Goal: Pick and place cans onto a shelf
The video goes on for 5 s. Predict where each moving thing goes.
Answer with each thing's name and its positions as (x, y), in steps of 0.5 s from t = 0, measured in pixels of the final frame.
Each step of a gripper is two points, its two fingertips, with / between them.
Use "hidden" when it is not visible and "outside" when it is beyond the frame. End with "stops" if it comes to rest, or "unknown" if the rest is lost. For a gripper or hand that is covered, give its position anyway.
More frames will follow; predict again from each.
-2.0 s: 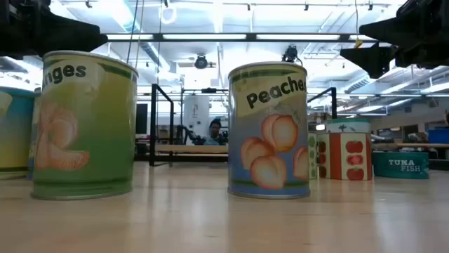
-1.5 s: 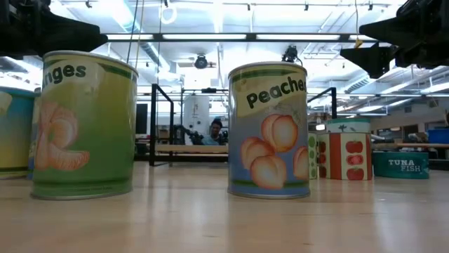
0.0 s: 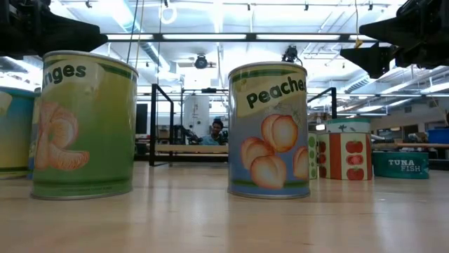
robot's left gripper: (107, 39)/(99, 30) (107, 39)/(98, 25) (107, 32)/(99, 16) (99, 5)/outside (116, 28)/(103, 12) (116, 67)/(98, 46) (81, 72)/(64, 50) outside outside outside (4, 120)/outside
robot's right gripper: (357, 33)/(339, 54) (357, 33)/(339, 54) (357, 33)/(339, 54) (357, 33)/(339, 54) (358, 20)/(339, 47) (360, 7)/(340, 39) (336, 14)/(327, 33) (324, 23)/(318, 33) (330, 16)/(319, 27) stops

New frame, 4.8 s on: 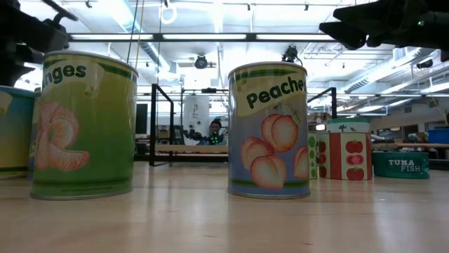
carrots can: (6, 132) (13, 131) (15, 131) (15, 131) (15, 131) (15, 131) (15, 131) (12, 119) (7, 100) hidden (210, 94)
robot's left gripper: outside (12, 122)/outside (18, 123)/outside (6, 123)/outside outside outside (31, 121)/(18, 116) (29, 121)/(19, 116) (9, 91)/(7, 82) (105, 86)/(114, 76) (194, 89)/(209, 80)

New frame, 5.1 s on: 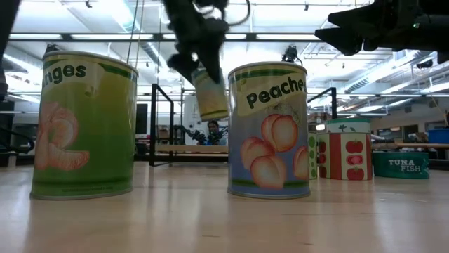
carrots can: (210, 94) (213, 122) (211, 126) (208, 127) (205, 127) (201, 127) (199, 127) (196, 127) stops
robot's left gripper: (204, 92)/(220, 84) (205, 116)/(222, 115) (204, 120)/(220, 118) (204, 111)/(219, 114) (197, 109)/(212, 115) (211, 109)/(228, 111) (218, 111)/(234, 109) (214, 120)/(229, 120) (209, 120)/(224, 122) (226, 102)/(238, 100) (233, 69)/(239, 49)

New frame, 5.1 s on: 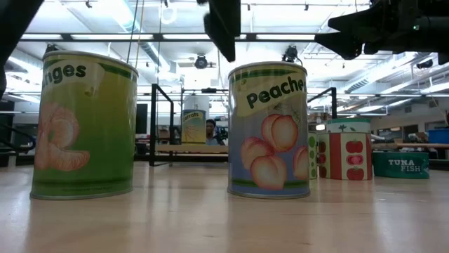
blue peas can: hidden hidden hidden hidden hidden hidden (108, 134) (122, 132) (168, 120) (204, 112) (202, 117)
robot's left gripper: (232, 63)/(238, 40) (183, 44)/(176, 28) (104, 40)/(97, 20) (30, 109)/(10, 104) (63, 150)/(51, 149) (96, 146)/(89, 138) (115, 143)/(117, 131) (138, 127)/(141, 113) (198, 90)/(205, 83) (201, 118)/(209, 117) (203, 120)/(210, 118)

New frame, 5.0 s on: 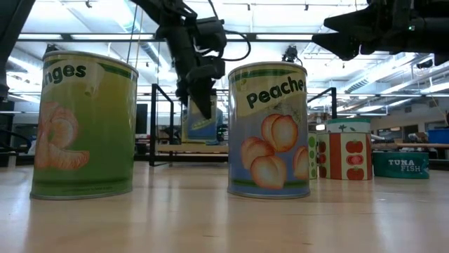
blue peas can: (202, 117) (202, 118) (200, 122) (197, 123) (196, 123) (199, 123) (210, 123) (207, 122) (199, 124) stops
robot's left gripper: (203, 120)/(210, 118) (202, 119)/(210, 119) (199, 119)/(208, 120) (196, 120)/(205, 120) (192, 122)/(200, 122) (198, 117)/(204, 117) (208, 109)/(216, 110) (207, 107)/(215, 108) (193, 111)/(201, 112) (195, 110)/(203, 112) (199, 108)/(210, 111)
robot's right gripper: (322, 24)/(310, 39) (322, 24)/(310, 39) (322, 23)/(311, 38) (322, 23)/(311, 38) (322, 23)/(311, 38) (322, 24)/(310, 39) (322, 24)/(310, 39) (322, 27)/(310, 42) (305, 41)/(296, 54) (297, 45)/(289, 58) (297, 45)/(289, 58)

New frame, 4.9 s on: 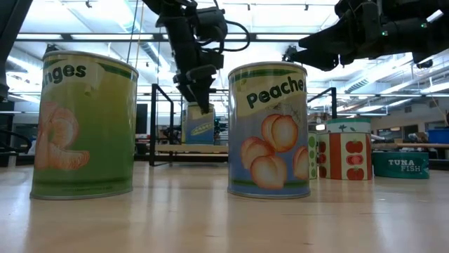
robot's left gripper: (198, 109)/(208, 112) (202, 105)/(210, 109) (224, 86)/(239, 85) (213, 99)/(227, 110) (191, 100)/(204, 115) (189, 100)/(199, 112) (173, 85)/(188, 82) (171, 68)/(179, 66) (162, 63)/(160, 57) (142, 56)/(135, 38) (132, 64)/(122, 41)
robot's right gripper: (297, 45)/(289, 58) (297, 45)/(289, 58) (297, 45)/(289, 58) (297, 45)/(289, 58) (297, 45)/(289, 57) (297, 45)/(289, 58) (301, 45)/(285, 57) (279, 38)/(256, 52) (257, 11)/(228, 42) (252, 25)/(225, 54) (258, 52)/(224, 70)

